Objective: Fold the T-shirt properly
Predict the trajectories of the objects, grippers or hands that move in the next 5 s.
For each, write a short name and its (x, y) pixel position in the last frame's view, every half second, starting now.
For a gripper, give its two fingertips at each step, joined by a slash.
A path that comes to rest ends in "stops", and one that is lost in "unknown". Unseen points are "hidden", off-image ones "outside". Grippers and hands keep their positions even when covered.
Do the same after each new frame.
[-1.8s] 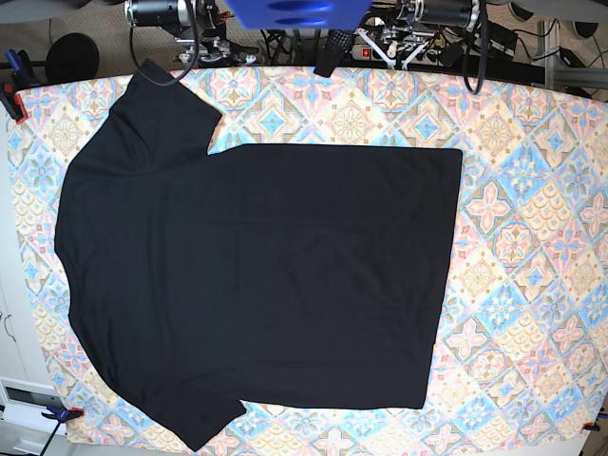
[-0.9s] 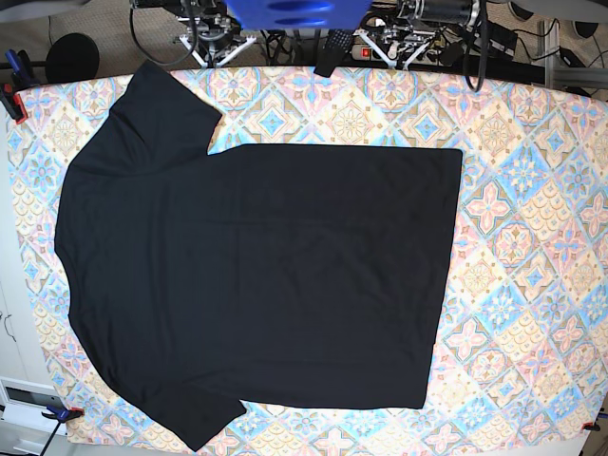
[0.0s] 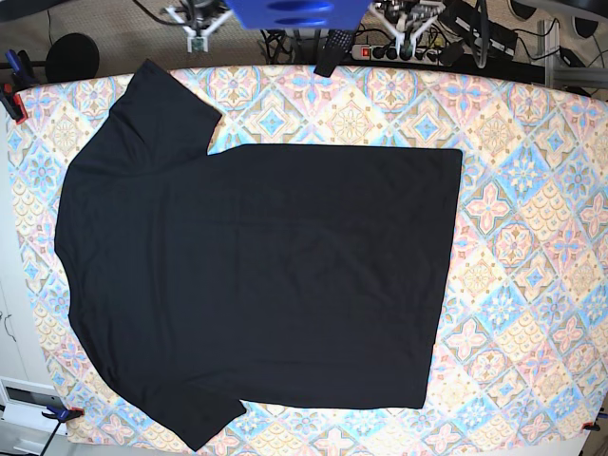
robot's left gripper: (395, 10)/(394, 10) outside outside (468, 12)/(467, 11) (456, 83)/(455, 83) (458, 147)/(453, 149) (452, 143)/(438, 155) (440, 153)/(429, 167) (434, 173)/(434, 173) (439, 173)/(438, 173) (439, 171)/(438, 172)
robot's right gripper: (209, 24)/(208, 24) outside outside outside (103, 29)/(102, 29) (105, 71)/(101, 71) (127, 75)/(115, 75) (130, 80)/(119, 78) (131, 107)/(117, 101) (123, 107)/(109, 97) (138, 95)/(120, 83)

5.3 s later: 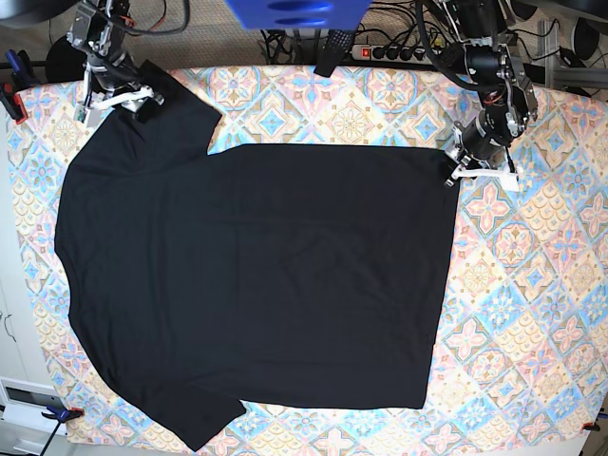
black T-shirt: (245, 266) (246, 262) (257, 216) (264, 214) (264, 230) (265, 245) stops
robot's left gripper: (439, 171)/(438, 172) (443, 159)/(442, 160) (477, 104)/(477, 105) (477, 129)/(476, 129) (478, 189)/(477, 190) (467, 224)/(467, 225) (484, 194)/(467, 211) (468, 158)/(454, 177) (448, 180)/(447, 182) (450, 177)/(448, 180) (450, 175)/(449, 177)
robot's right gripper: (158, 105)/(139, 95) (144, 89)/(143, 89) (127, 44)/(126, 43) (119, 55)/(118, 55) (111, 150)/(109, 149) (123, 193)/(121, 192) (126, 165)/(110, 158) (124, 142)/(108, 136) (118, 120)/(104, 112) (114, 131)/(103, 118) (113, 144)/(105, 134)

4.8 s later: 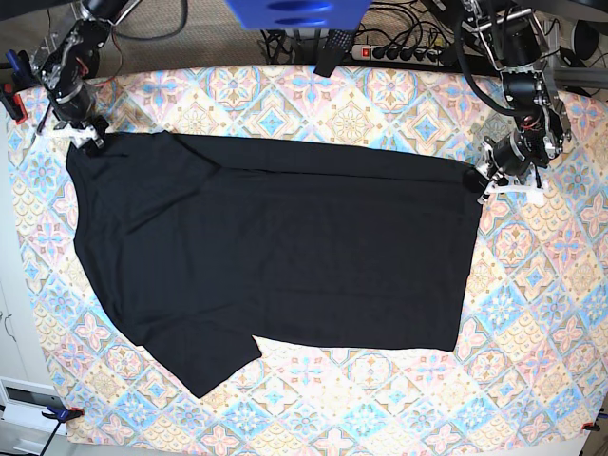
black T-shirt: (263, 247) (258, 239) (275, 198) (281, 181) stops
robot's left gripper: (450, 176)/(449, 179) (450, 155)/(449, 158) (487, 106)/(486, 108) (493, 103)/(488, 109) (516, 112)/(503, 126) (517, 218)/(499, 230) (499, 258)/(480, 269) (493, 256)/(474, 266) (458, 259)/(445, 265) (455, 255)/(453, 255) (476, 246)/(475, 246)
robot's right gripper: (115, 143)/(105, 129) (109, 124)/(108, 123) (107, 76)/(106, 75) (114, 75)/(107, 69) (83, 75)/(70, 67) (78, 150)/(62, 145) (119, 202)/(101, 199) (130, 217)/(113, 214) (130, 213)/(113, 210) (123, 259)/(106, 257) (130, 256)/(112, 255)

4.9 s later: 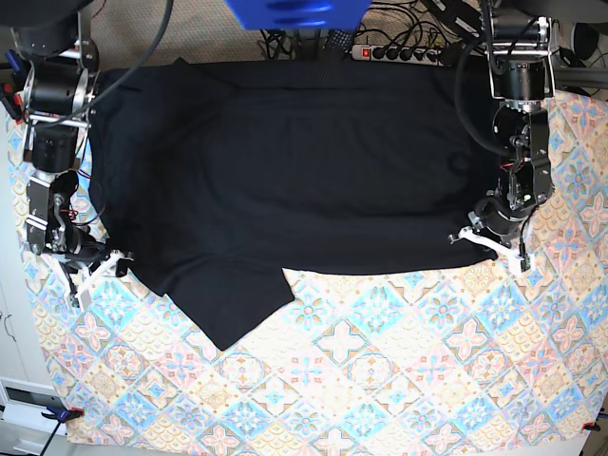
black T-shirt: (284, 179) (285, 179) (285, 179) (284, 179) (282, 172) (275, 157) (268, 142) stops
robot's left gripper: (475, 245)/(474, 246) (474, 244)/(473, 244) (474, 246)/(473, 246) (487, 251)/(485, 252) (480, 230)/(479, 231) (484, 172)/(482, 172) (477, 132)/(476, 132) (481, 130)/(457, 133) (494, 145)/(472, 153) stops
robot's right gripper: (128, 258)/(110, 257) (137, 247)/(118, 247) (134, 243)/(129, 243) (106, 252)/(105, 252) (92, 210)/(90, 211) (85, 189)/(84, 189) (89, 179)/(87, 180) (68, 201)/(50, 205) (130, 242)/(113, 251) (171, 203)/(156, 211) (192, 219)/(176, 226)

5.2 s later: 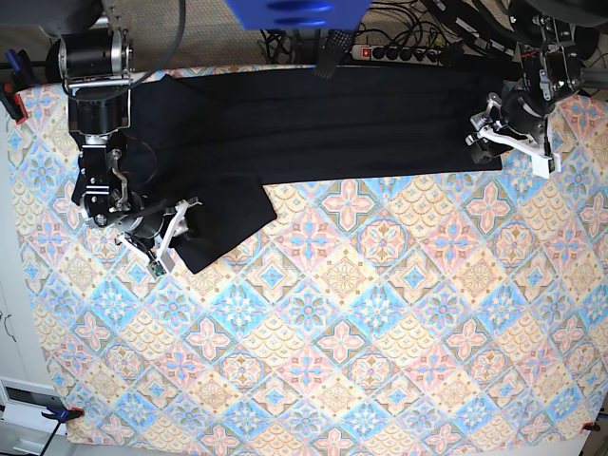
black T-shirt: (267, 139) (267, 139) (267, 139) (268, 139) (268, 139) (271, 135) (274, 132) (278, 130) stops
robot's left gripper: (490, 147)/(470, 155) (490, 147)/(470, 155) (490, 147)/(470, 155) (490, 147)/(470, 155) (490, 147)/(469, 155) (491, 148)/(470, 156) (491, 148)/(471, 156) (496, 145)/(476, 153) (520, 139)/(498, 142) (502, 125)/(481, 128) (477, 126)/(462, 125)
robot's right gripper: (193, 220)/(177, 227) (188, 228)/(173, 235) (187, 232)/(171, 238) (190, 230)/(175, 236) (193, 231)/(192, 232) (168, 229)/(167, 230) (141, 169)/(139, 170) (135, 123)/(125, 129) (129, 129)/(112, 136) (130, 132)/(113, 139) (129, 136)/(112, 143)

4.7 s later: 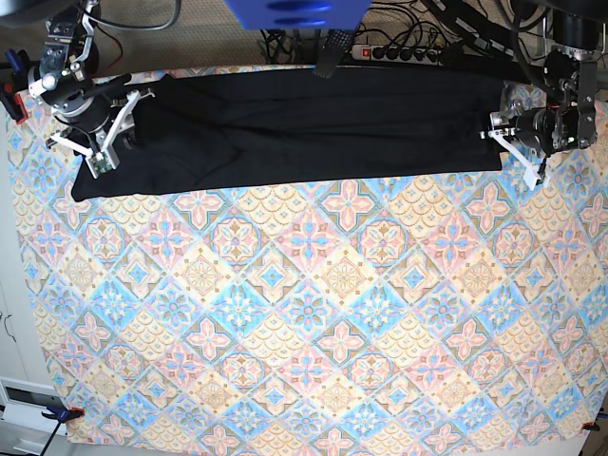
black T-shirt: (281, 129) (282, 131) (292, 135) (320, 145) (313, 145) (303, 143) stops
robot's left gripper: (493, 121)/(472, 123) (471, 127)/(459, 127) (522, 168)/(519, 169) (542, 203)/(538, 203) (452, 181)/(449, 181) (397, 176)/(394, 176) (395, 172)/(375, 172) (454, 182)/(433, 183) (462, 184)/(441, 184) stops
robot's right gripper: (130, 135)/(113, 142) (129, 139)/(112, 147) (129, 139)/(112, 146) (133, 139)/(116, 146) (129, 145)/(112, 152) (110, 149)/(93, 155) (109, 149)/(92, 155) (116, 140)/(98, 146) (147, 133)/(128, 137) (173, 134)/(144, 140) (186, 128)/(158, 131)

